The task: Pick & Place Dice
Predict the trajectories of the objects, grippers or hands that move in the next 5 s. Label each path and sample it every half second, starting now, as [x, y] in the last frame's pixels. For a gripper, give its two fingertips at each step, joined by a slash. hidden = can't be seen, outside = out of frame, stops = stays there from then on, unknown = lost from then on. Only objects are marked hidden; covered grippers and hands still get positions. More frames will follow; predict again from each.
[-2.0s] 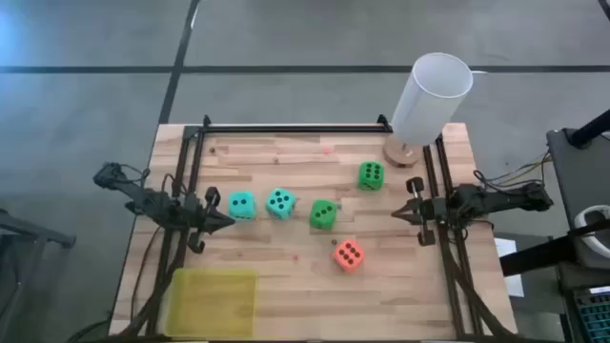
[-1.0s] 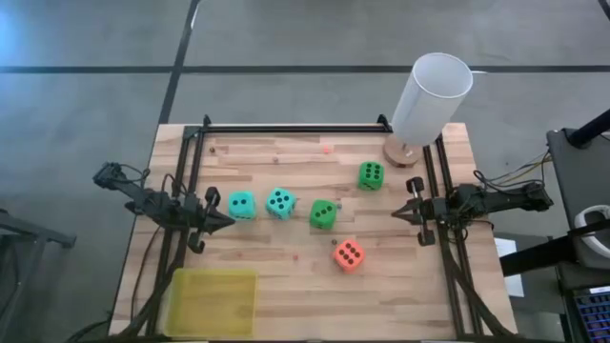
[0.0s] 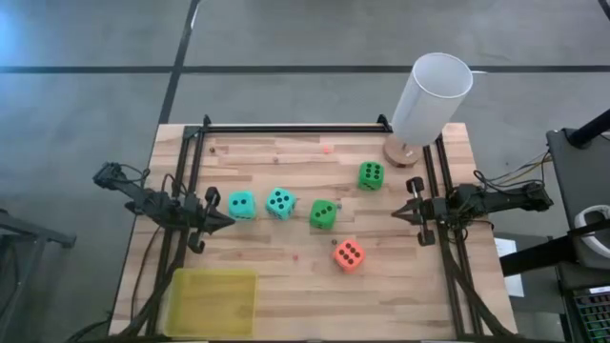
robot's left gripper: [235, 223]/[235, 223] [235, 223]/[235, 223] [235, 223]/[235, 223] [235, 223]/[235, 223] [235, 223]/[235, 223] [235, 223]/[235, 223] [235, 223]/[235, 223] [233, 221]/[233, 221] [237, 217]/[237, 217] [240, 216]/[240, 216] [238, 210]/[238, 210]
robot's right gripper: [391, 215]/[391, 215] [391, 215]/[391, 215] [393, 216]/[393, 216] [414, 217]/[414, 217] [422, 202]/[422, 202] [404, 206]/[404, 206] [387, 212]/[387, 212] stops

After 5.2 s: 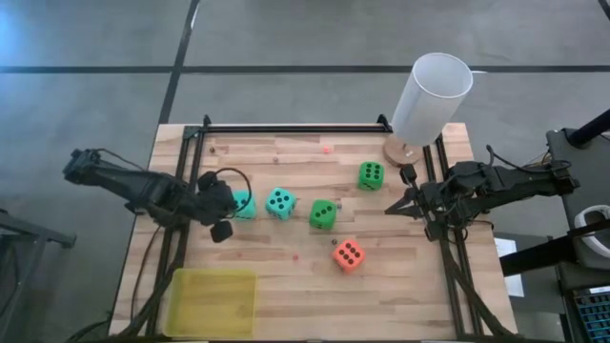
robot's left gripper: [238, 206]/[238, 206] [243, 205]/[244, 208] [244, 206]/[245, 210] [242, 198]/[247, 216] [239, 199]/[245, 223] [239, 190]/[243, 213] [239, 193]/[243, 215] [239, 191]/[243, 213] [240, 191]/[244, 213] [238, 195]/[248, 214] [241, 204]/[252, 222]

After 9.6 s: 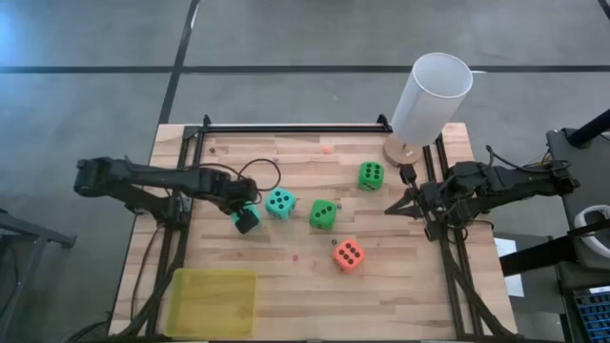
teal die: [246, 218] [241, 226] [228, 259] [213, 282] [199, 304] [192, 315] [190, 316] [191, 315] stops
robot's left gripper: [240, 205]/[251, 221] [237, 214]/[247, 230] [225, 245]/[233, 264] [202, 283]/[207, 305] [197, 295]/[199, 319] [192, 298]/[193, 323] [189, 298]/[192, 322] [191, 297]/[193, 322] stops

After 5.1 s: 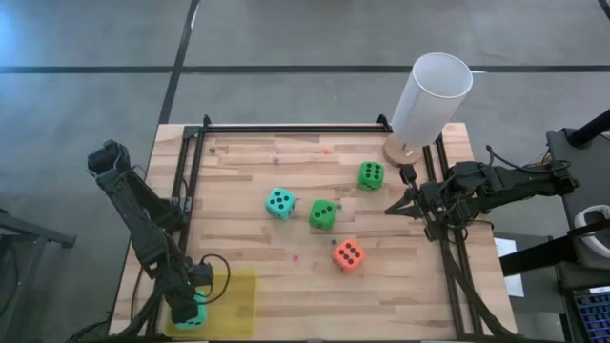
teal die: [190, 311] [190, 310] [190, 310] [190, 310] [199, 302] [201, 303] [196, 305] [203, 303] [208, 308] stops
robot's left gripper: [190, 293]/[192, 318] [192, 292]/[191, 318] [192, 292]/[191, 318] [192, 292]/[191, 318] [193, 294]/[193, 315] [199, 286]/[206, 307] [196, 290]/[193, 316] [194, 290]/[192, 316] [200, 289]/[197, 316] [227, 282]/[223, 310] [226, 303]/[224, 328]

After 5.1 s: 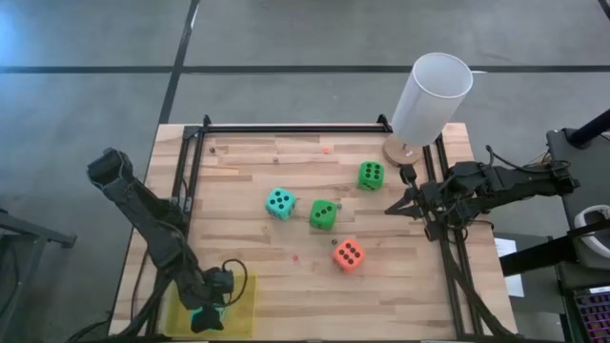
teal die: [206, 311] [201, 313] [188, 314] stops
robot's left gripper: [224, 306]/[222, 330] [213, 309]/[215, 332] [200, 311]/[207, 333] [196, 312]/[204, 333] [217, 297]/[223, 321] [249, 255]/[251, 283] [253, 241]/[254, 270] [266, 245]/[262, 274] [276, 227]/[277, 256] stops
robot's right gripper: [385, 213]/[385, 213] [385, 213]/[385, 213] [384, 213]/[384, 213] [385, 213]/[385, 213] [385, 213]/[385, 213] [385, 213]/[385, 213] [384, 213]/[384, 213] [384, 213]/[384, 213] [385, 213]/[385, 213] [381, 214]/[381, 214] [347, 199]/[347, 199]

